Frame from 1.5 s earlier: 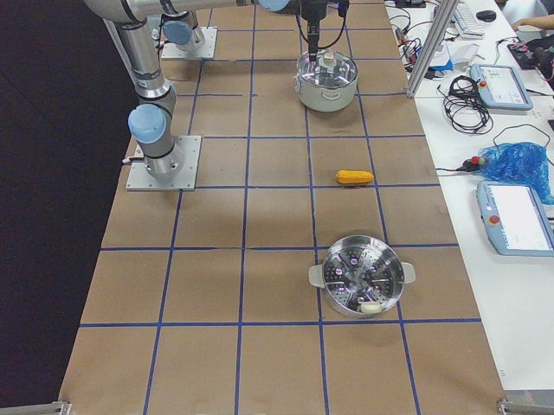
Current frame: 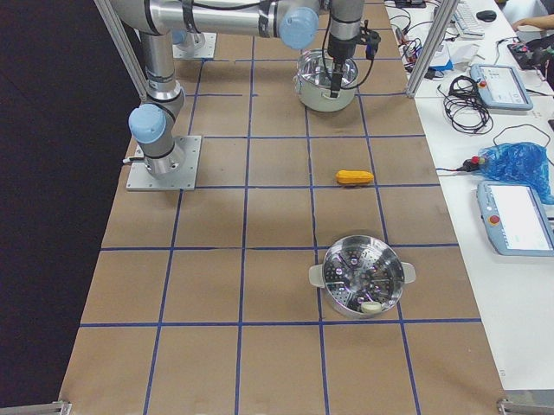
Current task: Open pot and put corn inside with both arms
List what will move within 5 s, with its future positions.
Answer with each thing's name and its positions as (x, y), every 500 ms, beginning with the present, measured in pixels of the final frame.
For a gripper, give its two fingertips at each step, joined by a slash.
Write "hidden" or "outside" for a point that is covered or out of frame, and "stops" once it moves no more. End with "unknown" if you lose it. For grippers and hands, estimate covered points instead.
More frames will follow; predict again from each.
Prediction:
yellow corn cob: (354, 177) (354, 177) (354, 177) (354, 177) (357, 172) (361, 165) (350, 126) (339, 87) (331, 63) (329, 72) (327, 79)
glass pot lid: (327, 67) (327, 67) (327, 67) (327, 67) (327, 67) (327, 67) (329, 50) (331, 34) (332, 25) (332, 32) (332, 38)
right gripper: (334, 98)/(334, 92) (350, 137)/(350, 131) (367, 177)/(366, 169) (358, 185)/(357, 176) (359, 179)/(358, 171) (363, 171)/(362, 164) (351, 132)/(350, 126) (339, 92)/(339, 87) (330, 69)/(330, 63) (328, 77)/(328, 72) (327, 84)/(326, 79)
left gripper: outside outside (327, 53)/(327, 48) (332, 63)/(332, 58) (331, 64)/(331, 60) (330, 65)/(330, 60) (331, 48)/(331, 44) (332, 31)/(332, 27) (333, 21)/(333, 18) (333, 29)/(333, 26) (332, 35)/(332, 31)

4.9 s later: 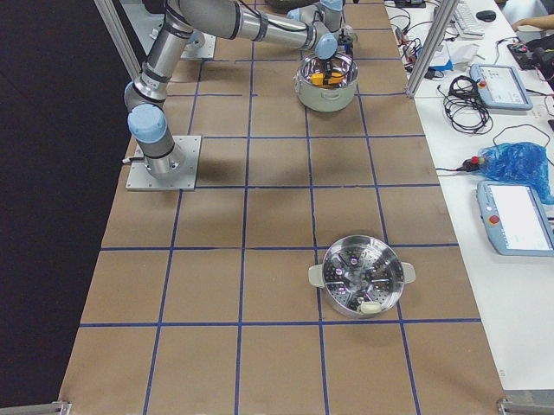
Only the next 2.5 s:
right gripper: (326, 84)/(326, 79) (327, 85)/(327, 79) (328, 86)/(327, 79) (315, 76)/(315, 70) (302, 66)/(302, 61) (288, 56)/(288, 52)

